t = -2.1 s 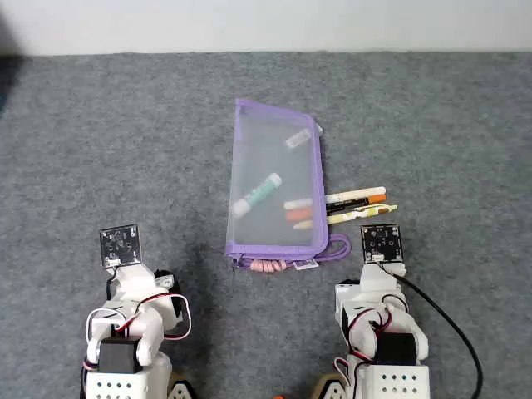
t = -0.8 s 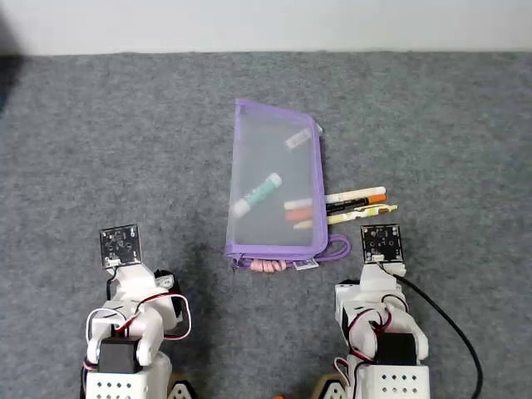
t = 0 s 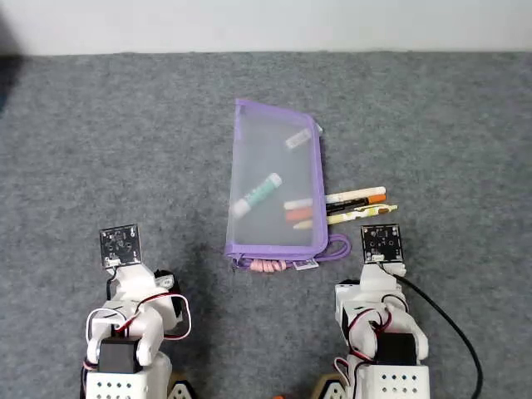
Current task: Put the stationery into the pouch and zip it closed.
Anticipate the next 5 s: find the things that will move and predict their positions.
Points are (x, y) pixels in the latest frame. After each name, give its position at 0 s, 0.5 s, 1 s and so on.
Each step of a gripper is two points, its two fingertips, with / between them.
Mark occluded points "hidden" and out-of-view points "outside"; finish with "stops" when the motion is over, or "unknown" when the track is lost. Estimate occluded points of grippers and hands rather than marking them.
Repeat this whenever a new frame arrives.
yellow patterned pen: (346, 217) (346, 217) (346, 217) (346, 217) (346, 217) (346, 217) (346, 217) (346, 217) (347, 219) (349, 226) (350, 227)
right gripper: (355, 280)/(362, 280) (355, 280)/(362, 280) (354, 276)/(362, 276) (339, 249)/(347, 247) (300, 257)/(312, 244) (272, 269)/(282, 246) (263, 271)/(270, 248) (260, 268)/(265, 249) (261, 264)/(264, 254) (266, 264)/(268, 254) (266, 260)/(269, 251)

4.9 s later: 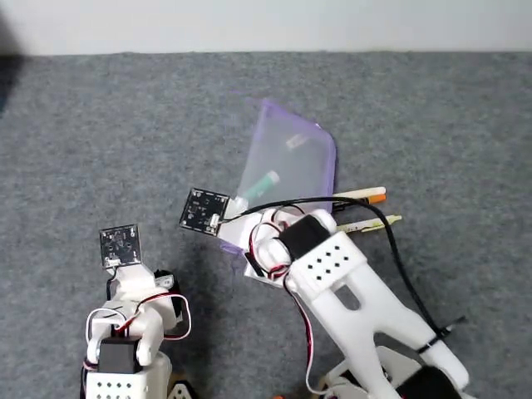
purple mesh zipper pouch: (283, 185) (287, 192) (291, 199) (298, 196) (298, 194) (298, 193) (299, 202) (299, 201) (300, 203) (299, 204) (296, 200)
left gripper: (150, 274)/(156, 273) (150, 274)/(156, 273) (151, 271)/(157, 270) (159, 254)/(170, 255) (183, 240)/(215, 253) (203, 229)/(250, 249) (209, 228)/(245, 248) (212, 237)/(252, 255) (221, 236)/(258, 257) (226, 237)/(259, 257) (230, 238)/(263, 259)
right gripper: (264, 259)/(268, 249) (271, 267)/(275, 258) (278, 273)/(281, 264) (285, 265)/(289, 256) (283, 259)/(287, 250) (280, 256)/(284, 246) (278, 262)/(282, 253) (280, 255)/(284, 246) (279, 259)/(283, 250) stops

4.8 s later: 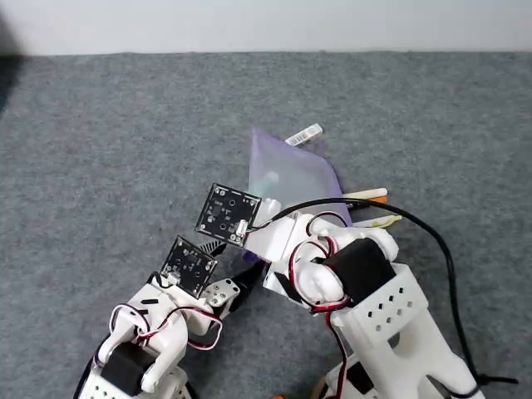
left gripper: (232, 239)/(265, 260) (226, 237)/(259, 257) (222, 235)/(256, 254) (219, 235)/(254, 254) (217, 234)/(254, 254) (219, 231)/(256, 252) (215, 232)/(248, 250) (212, 233)/(240, 248) (215, 235)/(241, 249) (228, 242)/(252, 255) (234, 244)/(257, 258)

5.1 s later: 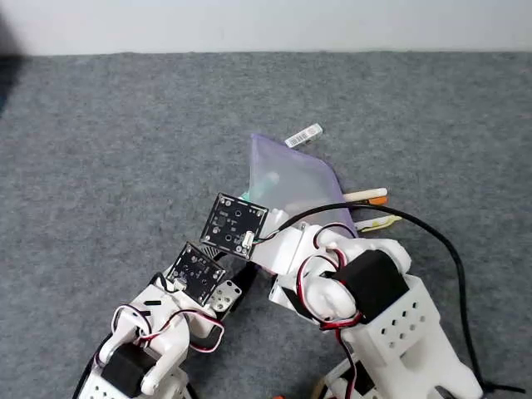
black and orange marker: (338, 209) (338, 209) (339, 213) (340, 217) stops
left gripper: (234, 244)/(257, 258) (233, 242)/(242, 247) (232, 240)/(240, 245) (226, 236)/(232, 241) (216, 232)/(222, 235) (217, 230)/(235, 241) (222, 230)/(256, 252) (229, 232)/(251, 249) (234, 234)/(245, 247) (230, 235)/(240, 243) (238, 233)/(246, 239)
right gripper: (279, 267)/(283, 258) (281, 267)/(285, 257) (288, 265)/(292, 257) (306, 265)/(312, 257) (336, 265)/(343, 258) (348, 265)/(356, 259) (343, 268)/(351, 261) stops

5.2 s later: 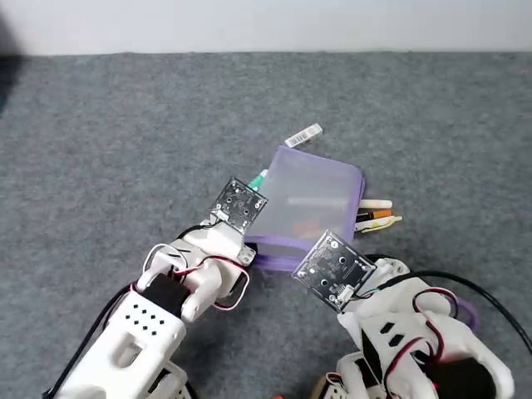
purple mesh zipper pouch: (303, 213) (291, 214) (238, 208) (204, 211) (186, 223) (184, 230) (187, 236) stops
cream marker with white cap: (339, 203) (340, 204) (340, 204) hidden (340, 204) (340, 204) (340, 204) (340, 204) (340, 204) (339, 206) (336, 215)
yellow patterned pen: (350, 227) (350, 227) (350, 227) hidden hidden hidden hidden (350, 227) (350, 227) (350, 230) (348, 245)
left gripper: (242, 232)/(249, 238) (234, 202)/(243, 206) (174, 202)/(182, 204) (144, 221)/(152, 223) (129, 229)/(137, 230) (126, 231)/(135, 232) (130, 236)/(138, 238) (133, 242)/(141, 244) stops
right gripper: (343, 268)/(350, 261) (353, 254)/(362, 245) (322, 222)/(331, 214) (268, 203)/(275, 195) (243, 209)/(250, 201) (234, 211)/(245, 199) (266, 199)/(282, 184) (299, 187)/(319, 170) (302, 194)/(314, 171) (297, 209)/(305, 187) (296, 208)/(302, 194)

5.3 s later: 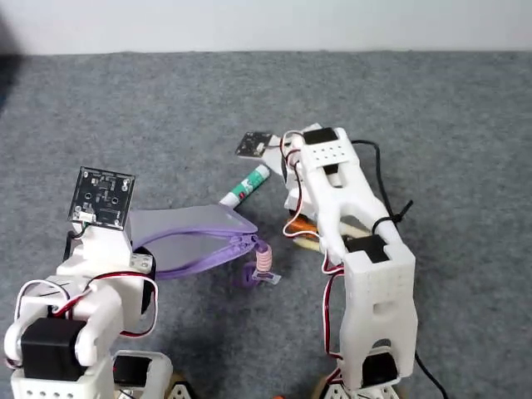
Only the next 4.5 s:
cream marker with white cap: (334, 221) (344, 237) (338, 287) (247, 241) (189, 203) (179, 204) (192, 204) (191, 229) (176, 239) (176, 239)
right gripper: (296, 207)/(301, 199) (303, 212)/(309, 204) (314, 239)/(325, 234) (232, 194)/(260, 187) (171, 155)/(200, 147) (158, 154)/(184, 145) (170, 161)/(196, 150) (173, 203)/(198, 189) (206, 242)/(236, 209) (279, 222)/(308, 204)

